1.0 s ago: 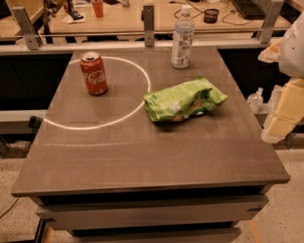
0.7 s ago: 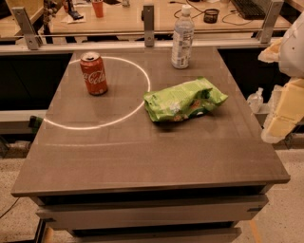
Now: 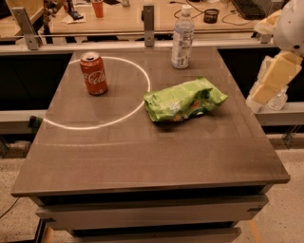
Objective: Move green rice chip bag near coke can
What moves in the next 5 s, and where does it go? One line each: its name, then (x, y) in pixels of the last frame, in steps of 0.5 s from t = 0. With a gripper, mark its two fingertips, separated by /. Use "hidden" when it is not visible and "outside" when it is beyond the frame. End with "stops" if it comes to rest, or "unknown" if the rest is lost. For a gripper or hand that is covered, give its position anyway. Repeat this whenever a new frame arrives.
green rice chip bag: (184, 100) (184, 100) (184, 100) (184, 100) (184, 100) (184, 101) (184, 103) (183, 106) (183, 105) (179, 102) (170, 95)
robot gripper: (251, 108)/(255, 28) (237, 91)/(241, 25) (222, 94)/(223, 36) (218, 104)/(216, 47) (214, 115)/(207, 59) (211, 120)/(201, 69) (205, 115)/(197, 79) (199, 110)/(193, 89) (198, 108)/(192, 92) (192, 103)/(188, 87) (182, 92)/(179, 79)

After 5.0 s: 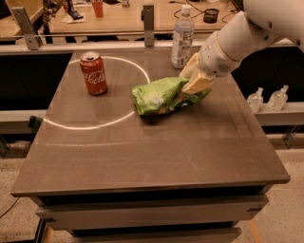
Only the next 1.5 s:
green rice chip bag: (170, 95) (155, 84) (143, 79) (136, 77)
robot gripper: (182, 92)/(179, 79) (166, 79)/(164, 67) (154, 72)/(151, 61) (146, 69)/(143, 59)

